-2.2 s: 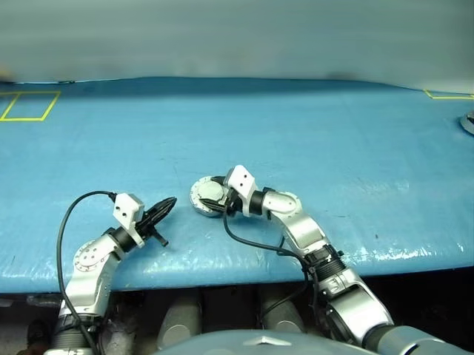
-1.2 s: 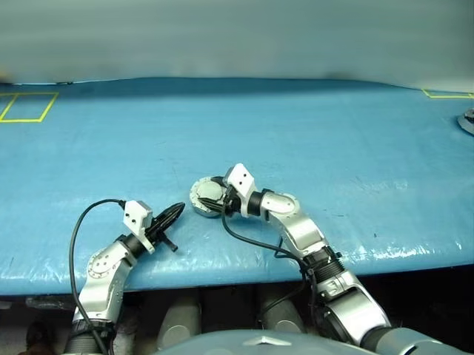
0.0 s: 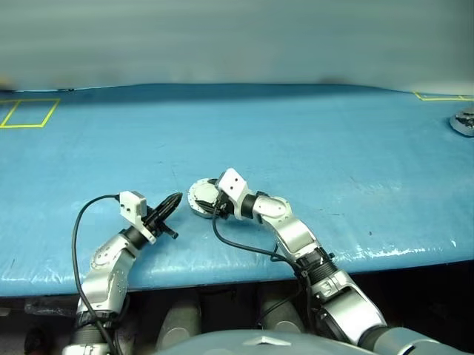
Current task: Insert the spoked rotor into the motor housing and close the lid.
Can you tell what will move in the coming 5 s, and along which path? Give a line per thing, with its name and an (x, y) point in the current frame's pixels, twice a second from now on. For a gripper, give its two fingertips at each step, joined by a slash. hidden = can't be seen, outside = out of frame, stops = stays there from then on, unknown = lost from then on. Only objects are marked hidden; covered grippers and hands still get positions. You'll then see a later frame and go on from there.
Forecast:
round silver lid: (207, 195) (209, 196) (211, 195) (212, 196) stops
round silver motor housing: (207, 200) (210, 200) (212, 200) (213, 200) (214, 200) (214, 200) (216, 201) (218, 201) (219, 200) (218, 200) (215, 201)
left gripper: (180, 192)/(182, 195) (191, 188)/(193, 190) (186, 190)/(188, 192) (184, 184)/(186, 186) (189, 187)/(191, 189) (194, 190)/(196, 192) (197, 192)/(200, 194) (198, 190)/(200, 192) (199, 189)/(201, 191) stops
right gripper: (195, 200)/(207, 180) (196, 201)/(210, 181) (200, 200)/(214, 181) (200, 200)/(214, 181) (201, 200)/(215, 182) (201, 201)/(216, 182) (203, 201)/(217, 182) (210, 199)/(226, 180) (226, 196)/(243, 185) (231, 198)/(240, 199) (226, 199)/(230, 204)

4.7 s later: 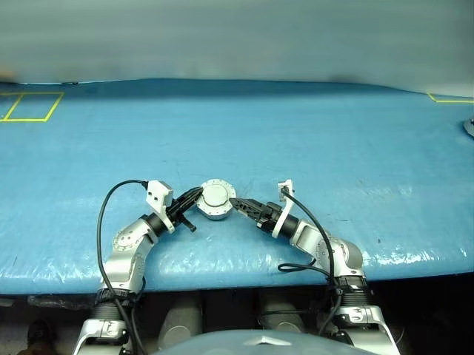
round silver lid: (216, 196) (215, 197) (220, 186) (226, 175) (226, 162) (215, 163) (203, 163) (205, 164) (206, 167) (169, 159) (140, 163)
round silver motor housing: (216, 200) (215, 201) (220, 190) (226, 178) (227, 166) (215, 166) (204, 166) (206, 167) (206, 169) (170, 162) (142, 166)
left gripper: (201, 186)/(204, 189) (200, 186)/(202, 189) (197, 184)/(203, 186) (195, 182)/(204, 183) (197, 178)/(209, 179) (199, 172)/(208, 167) (201, 166)/(207, 156) (202, 166)/(206, 158) (202, 168)/(206, 159) (167, 161)/(167, 152) (140, 162)/(137, 152)
right gripper: (229, 198)/(233, 202) (224, 200)/(228, 205) (231, 188)/(234, 194) (238, 177)/(240, 183) (241, 165)/(243, 172) (231, 165)/(233, 171) (221, 164)/(224, 171) (222, 165)/(225, 171) (220, 166)/(225, 175) (240, 147)/(243, 155) (245, 146)/(248, 154)

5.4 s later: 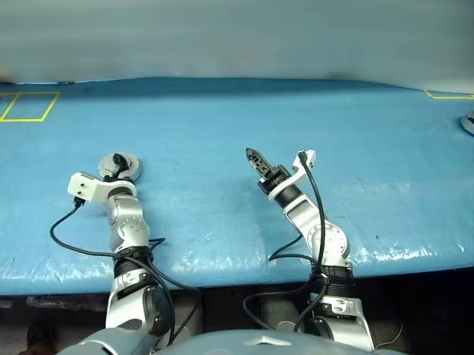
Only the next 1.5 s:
left gripper: (120, 164)/(116, 154) (74, 212)/(80, 186) (130, 185)/(152, 179) (181, 156)/(207, 171)
right gripper: (247, 148)/(249, 155) (244, 150)/(247, 157) (263, 153)/(273, 154) (282, 161)/(299, 156)

